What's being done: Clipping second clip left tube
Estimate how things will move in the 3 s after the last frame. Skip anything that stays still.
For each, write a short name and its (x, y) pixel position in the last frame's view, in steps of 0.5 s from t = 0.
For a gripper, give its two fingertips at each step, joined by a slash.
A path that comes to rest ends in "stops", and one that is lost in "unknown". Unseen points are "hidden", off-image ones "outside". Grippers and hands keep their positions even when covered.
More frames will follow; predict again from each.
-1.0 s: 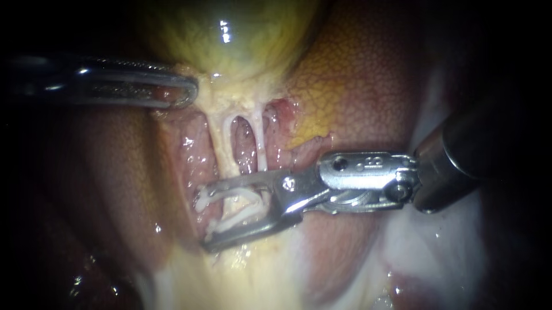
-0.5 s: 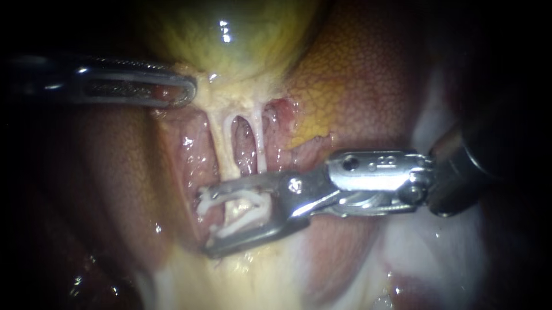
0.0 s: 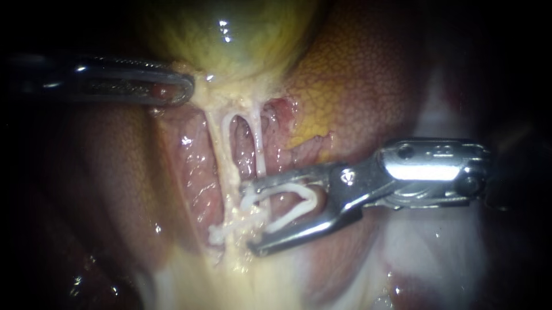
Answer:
white surgical clip: (279, 204) (292, 195) (276, 181) (260, 184) (235, 214) (231, 216) (229, 209)
right gripper: (242, 185)/(253, 250) (259, 176)/(266, 235) (247, 161)/(251, 215) (235, 164)/(229, 222) (198, 195)/(216, 257) (194, 204)/(205, 250) (191, 208)/(195, 231)

